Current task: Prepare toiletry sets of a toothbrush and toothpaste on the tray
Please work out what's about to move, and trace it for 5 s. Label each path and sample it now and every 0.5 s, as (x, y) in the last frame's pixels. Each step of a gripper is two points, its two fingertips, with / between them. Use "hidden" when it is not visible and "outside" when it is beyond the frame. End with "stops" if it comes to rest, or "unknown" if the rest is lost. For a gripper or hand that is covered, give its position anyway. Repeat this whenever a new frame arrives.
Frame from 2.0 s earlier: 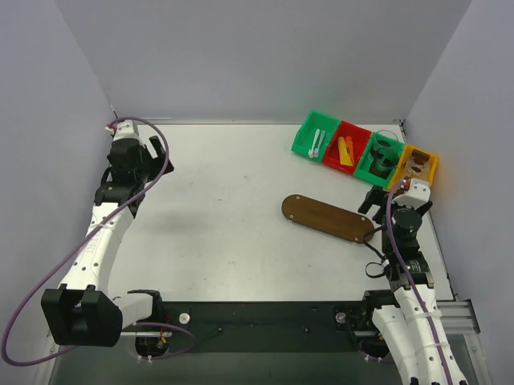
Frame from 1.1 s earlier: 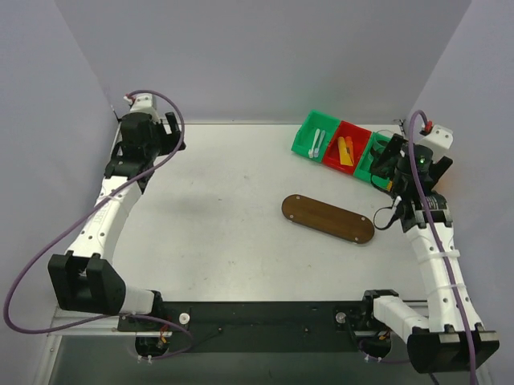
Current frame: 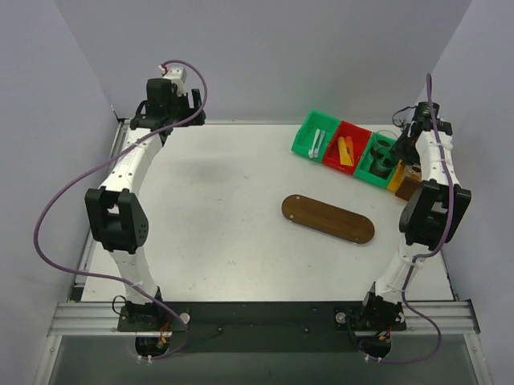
clear glass cup with brown band: (382, 163) (382, 163) (382, 163) (382, 160) (382, 150) (349, 159) (314, 169) (305, 160) (302, 157) (300, 160) (298, 171)
left gripper: (204, 122)/(197, 90) (202, 120)/(193, 89) (203, 120)/(194, 88) (206, 115)/(196, 83) (208, 109)/(200, 76) (244, 124)/(234, 90) (280, 140)/(268, 104) (290, 152)/(279, 118) (295, 157)/(288, 131) (290, 163)/(289, 157) (287, 171)/(289, 167)
right gripper: (390, 156)/(400, 164) (387, 160)/(397, 167) (387, 161)/(393, 166) (388, 160)/(391, 162) (390, 148)/(393, 150) (356, 156)/(359, 159) (322, 165)/(325, 168) (314, 157)/(317, 161) (311, 155)/(314, 158) (306, 159)/(312, 162) (304, 161)/(315, 166)

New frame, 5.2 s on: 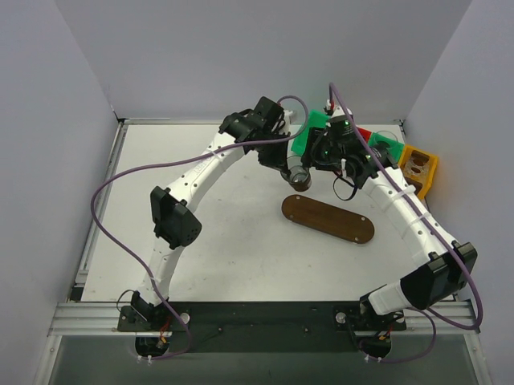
clear glass cup with brown band: (297, 174) (294, 180) (291, 183) (284, 183) (267, 177) (251, 175) (240, 177) (236, 177) (232, 178) (237, 173) (253, 168)
left gripper: (286, 174)/(289, 171) (282, 179)/(286, 177) (281, 181)/(285, 178) (276, 177)/(280, 175) (260, 165)/(265, 163) (248, 165)/(254, 164) (236, 179)/(243, 179) (229, 183)/(242, 183) (221, 185)/(242, 185) (234, 181)/(244, 173) (260, 182)/(256, 158)
right gripper: (304, 162)/(316, 167) (303, 170)/(312, 174) (301, 177)/(308, 179) (302, 181)/(309, 183) (309, 181)/(322, 185) (310, 178)/(327, 184) (308, 173)/(326, 178) (306, 173)/(325, 177) (305, 173)/(324, 177) (299, 166)/(318, 171) (288, 155)/(305, 164)

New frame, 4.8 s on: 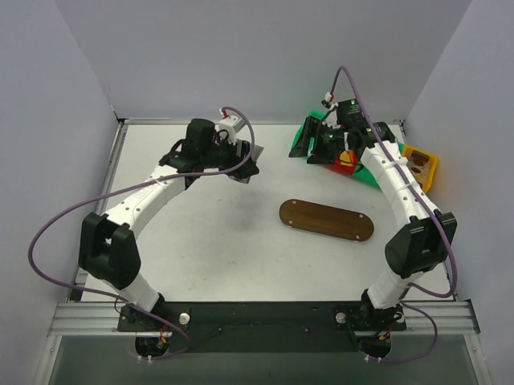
clear glass cup with brown band: (246, 163) (263, 176) (274, 189) (275, 191) (276, 189) (281, 172) (293, 183) (300, 201) (292, 203) (286, 204) (285, 201)
left gripper: (254, 174)/(250, 152) (269, 193)/(264, 167) (278, 206)/(276, 179) (279, 208)/(277, 182) (280, 204)/(276, 178) (265, 176)/(251, 151) (263, 154)/(243, 126) (241, 150)/(220, 122) (235, 153)/(214, 124) stops
right gripper: (290, 156)/(308, 162) (285, 155)/(300, 167) (279, 167)/(292, 178) (283, 180)/(290, 185) (285, 184)/(289, 186) (292, 170)/(296, 173) (301, 182)/(304, 185) (309, 197)/(312, 199) (302, 198)/(305, 200) (295, 199)/(298, 202) (293, 198)/(296, 200)

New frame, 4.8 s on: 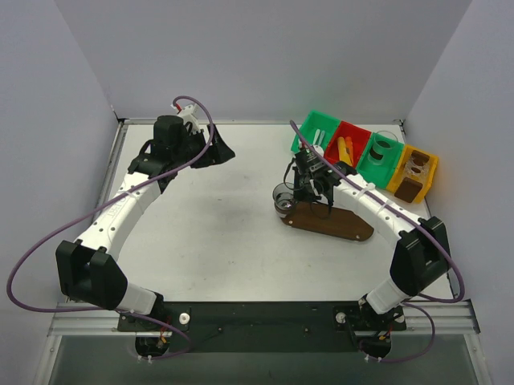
left gripper: (235, 156)/(214, 126) (235, 156)/(214, 126) (234, 156)/(214, 126) (234, 157)/(213, 127) (234, 157)/(212, 128) (234, 157)/(212, 128) (230, 158)/(209, 129) (225, 159)/(205, 130) stops
right gripper: (293, 197)/(296, 200) (292, 199)/(296, 201) (292, 199)/(296, 201) (292, 199)/(297, 201) (291, 198)/(301, 201) (287, 194)/(304, 198) (329, 164)/(347, 172) (373, 154)/(391, 163) (394, 159)/(411, 167) (400, 163)/(415, 170) (400, 164)/(415, 171)

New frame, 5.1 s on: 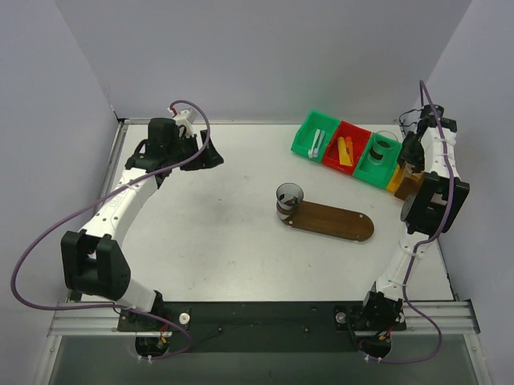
clear textured holder with wooden ends: (414, 175) (413, 175) (413, 174) (413, 174) (414, 176) (407, 174) (385, 179) (356, 196) (339, 208) (335, 211) (334, 214)
left gripper: (223, 162)/(206, 132) (224, 161)/(206, 131) (224, 161)/(206, 130) (224, 160)/(206, 130) (224, 160)/(206, 129) (225, 159)/(207, 128) (228, 158)/(209, 127) (234, 159)/(214, 127) (237, 160)/(217, 128) stops
right gripper: (400, 164)/(415, 171) (401, 164)/(414, 170) (403, 164)/(413, 170) (405, 165)/(413, 169) (407, 165)/(414, 169) (398, 164)/(405, 166) (376, 170)/(383, 172) (345, 190)/(354, 189) (327, 206)/(335, 205) (323, 211)/(331, 210) (322, 215)/(330, 214)

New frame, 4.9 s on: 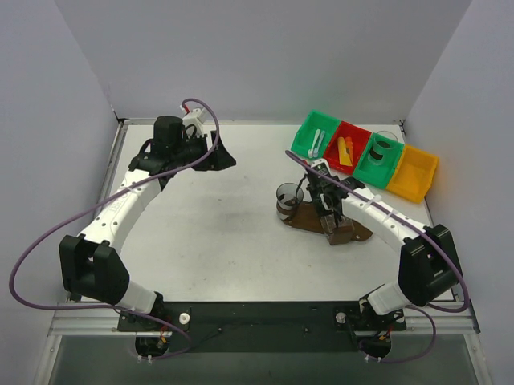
left gripper: (236, 164)/(216, 132) (237, 164)/(217, 132) (237, 166)/(217, 134) (237, 171)/(219, 139) stops
right gripper: (322, 215)/(330, 213) (320, 217)/(330, 215) (319, 216)/(336, 218) (331, 224)/(350, 241) (334, 222)/(352, 244) (333, 218)/(350, 242) (331, 217)/(348, 241) (332, 217)/(348, 239) (337, 215)/(354, 235) (343, 213)/(361, 229) (351, 214)/(368, 229)

